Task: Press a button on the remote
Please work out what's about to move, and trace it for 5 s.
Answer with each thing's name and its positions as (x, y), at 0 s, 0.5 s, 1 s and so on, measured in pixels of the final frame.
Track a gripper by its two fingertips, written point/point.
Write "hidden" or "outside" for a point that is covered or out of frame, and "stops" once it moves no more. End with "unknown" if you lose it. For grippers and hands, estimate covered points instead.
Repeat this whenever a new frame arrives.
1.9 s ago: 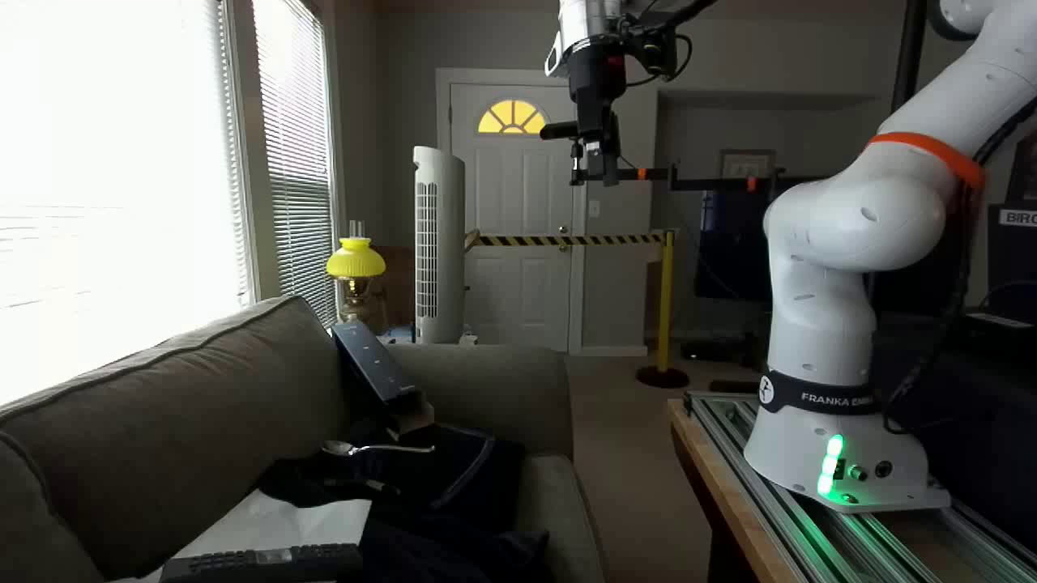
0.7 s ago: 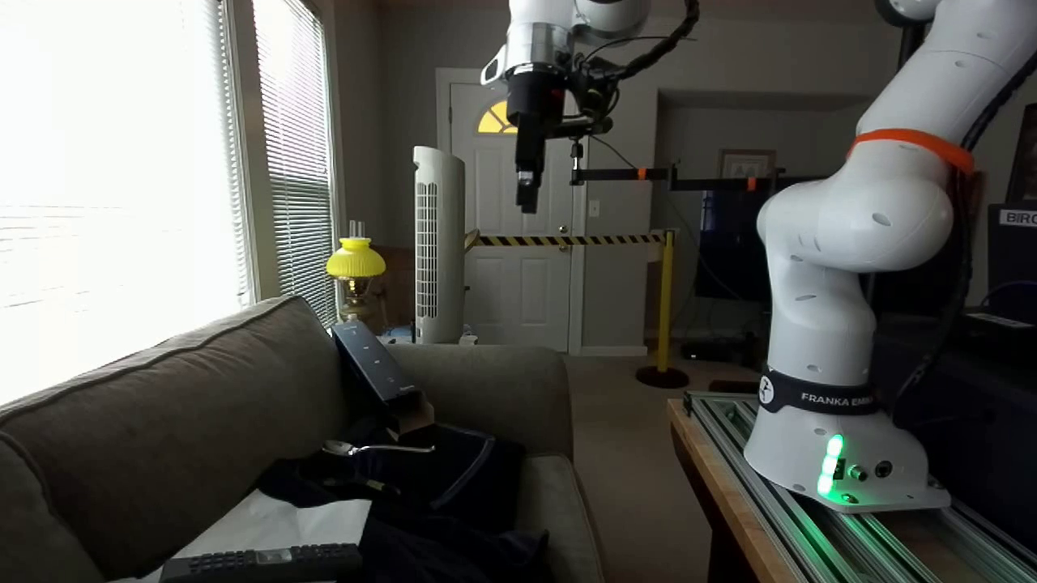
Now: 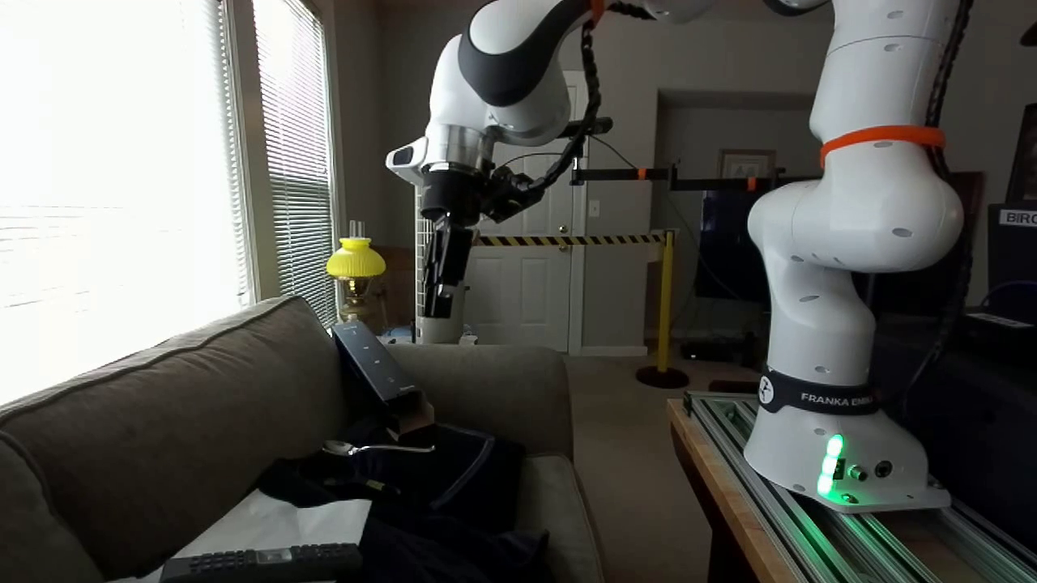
gripper: (432, 318)/(442, 318) (415, 353)/(415, 353) (413, 349)/(413, 349) (413, 349)/(413, 349) (407, 361)/(407, 361) (399, 413)/(399, 413) (399, 452)/(399, 452) (413, 483)/(413, 483) (390, 507)/(391, 507) (374, 523)/(374, 523) (365, 543)/(365, 543)

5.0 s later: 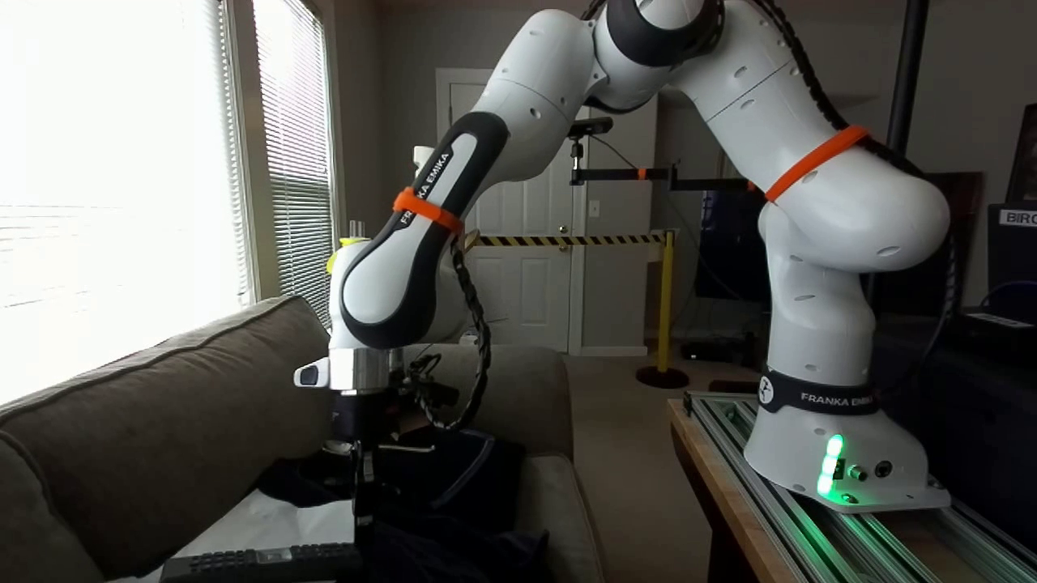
gripper: (365, 543)/(365, 543) (354, 550)/(354, 550) (352, 549)/(352, 549) (361, 539)/(361, 539) (360, 540)/(360, 540) (360, 543)/(360, 543) (362, 546)/(362, 546) (362, 548)/(362, 548) (359, 551)/(359, 551) (355, 553)/(355, 553) (353, 572)/(353, 572)

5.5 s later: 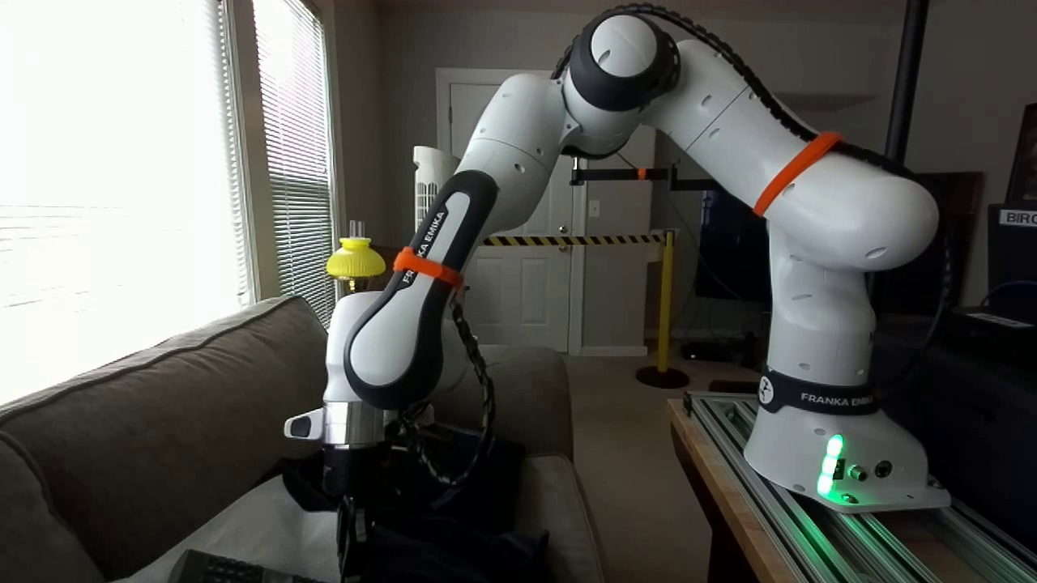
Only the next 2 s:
gripper: outside (337, 565)/(337, 566) (319, 517)/(319, 518) (332, 513)/(332, 517) (378, 419)/(379, 430)

